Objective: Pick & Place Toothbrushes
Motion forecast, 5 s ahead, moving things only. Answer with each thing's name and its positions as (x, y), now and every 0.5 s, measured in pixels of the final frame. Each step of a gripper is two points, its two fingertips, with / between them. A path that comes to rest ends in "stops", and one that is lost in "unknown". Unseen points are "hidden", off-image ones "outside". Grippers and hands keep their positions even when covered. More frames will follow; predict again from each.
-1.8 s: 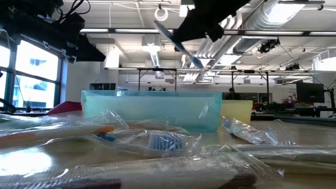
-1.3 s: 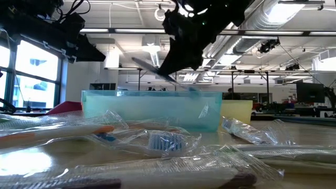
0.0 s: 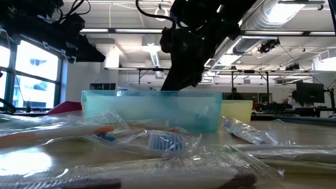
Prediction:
robot's left gripper: (104, 59)/(105, 57) (104, 59)/(105, 57) (104, 59)/(105, 57) (104, 59)/(105, 57) (104, 59)/(105, 57) (104, 59)/(105, 57) (104, 59)/(105, 57) (104, 59)/(105, 57) (105, 58)/(106, 56) (106, 53)/(107, 51) (107, 50)/(108, 48)
robot's right gripper: (162, 90)/(163, 93) (162, 68)/(163, 72) (166, 52)/(167, 56) (169, 58)/(169, 58) (178, 57)/(178, 57) (194, 43)/(194, 43) (213, 17)/(213, 18) outside outside outside outside

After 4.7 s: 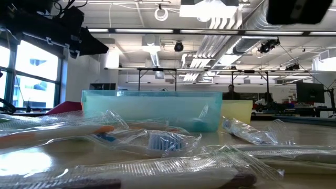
green and white wrapped toothbrush: (307, 155) (307, 155) (307, 155) (307, 155) (307, 155) (308, 154) (310, 150) (316, 149) (303, 88) (251, 64) (183, 57)
robot's right gripper: outside outside outside outside outside outside outside outside outside (277, 62)/(277, 62) (198, 64)/(198, 64)

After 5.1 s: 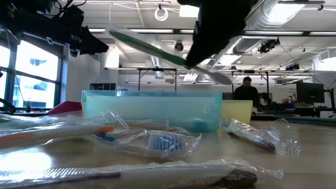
green and white wrapped toothbrush: (169, 56) (164, 32) (168, 31) (169, 33) (166, 26) (163, 22) (162, 22) (162, 22) (162, 23) stops
robot's left gripper: (107, 49)/(109, 47) (106, 53)/(108, 51) (107, 59)/(108, 56) (117, 49)/(119, 46) (130, 33)/(130, 30) (134, 21)/(133, 17) (151, 15)/(151, 13) (158, 13)/(158, 10) (158, 13)/(158, 10) (158, 13)/(158, 12) (158, 15)/(158, 14)
robot's right gripper: (187, 63)/(187, 63) (173, 34)/(173, 34) (178, 39)/(178, 39) (178, 43)/(178, 43) (171, 31)/(171, 31) (167, 22)/(167, 22) (167, 27)/(167, 27) (168, 29)/(168, 29) (169, 31)/(169, 32) stops

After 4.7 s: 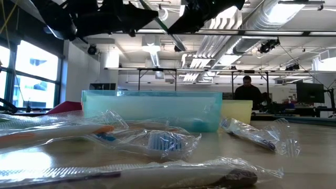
green and white wrapped toothbrush: (162, 24) (162, 26) (149, 43) (132, 61) (124, 74) hidden hidden hidden hidden hidden hidden
robot's left gripper: (158, 13)/(158, 13) (158, 17)/(158, 16) (149, 38)/(149, 38) (129, 55)/(130, 54) (125, 76)/(126, 75) (124, 89)/(125, 88) (122, 90)/(126, 86) (121, 89)/(126, 86) (121, 89)/(126, 86) (121, 88)/(125, 86) (127, 82)/(128, 82)
robot's right gripper: (170, 32)/(170, 32) (171, 29)/(170, 33) (195, 27)/(195, 32) (199, 33)/(199, 38) (197, 31)/(198, 37) (197, 31)/(198, 37) (197, 31)/(198, 37) (197, 31)/(197, 36) (193, 27)/(194, 32) (192, 27)/(194, 32) (202, 26)/(203, 29)

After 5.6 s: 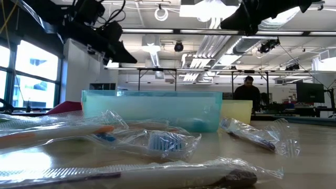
robot's left gripper: (136, 61)/(136, 61) (131, 41)/(131, 41) (116, 39)/(116, 39) (107, 42)/(107, 42) (106, 40)/(106, 40) (97, 49)/(97, 49) (81, 62)/(81, 62) (59, 70)/(59, 70) (64, 73)/(57, 70) (61, 83)/(53, 80) (46, 112)/(35, 113)
robot's right gripper: (221, 25)/(221, 27) (222, 19)/(221, 22) (223, 17)/(222, 20) (223, 18)/(222, 20) (216, 31)/(215, 34) (212, 33)/(212, 34) (212, 32)/(212, 34) (212, 32)/(212, 34) (212, 32)/(212, 34) (212, 33)/(212, 35) (213, 35)/(213, 37)

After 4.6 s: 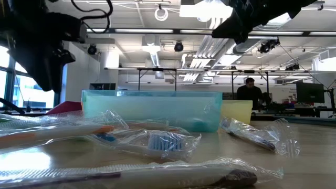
green and white wrapped toothbrush: (29, 123) (29, 123) (29, 123) (29, 123) (29, 123) (30, 120) (52, 90) (75, 59) (90, 44) (97, 46) (102, 48)
robot's left gripper: (59, 91)/(50, 90) (47, 118)/(36, 119) (47, 124)/(35, 125) (36, 125)/(32, 125) (30, 125)/(28, 125) (24, 118)/(24, 118) (40, 95)/(40, 95) (74, 58)/(73, 58) (91, 31)/(91, 31) (99, 32)/(99, 32) (108, 48)/(108, 48)

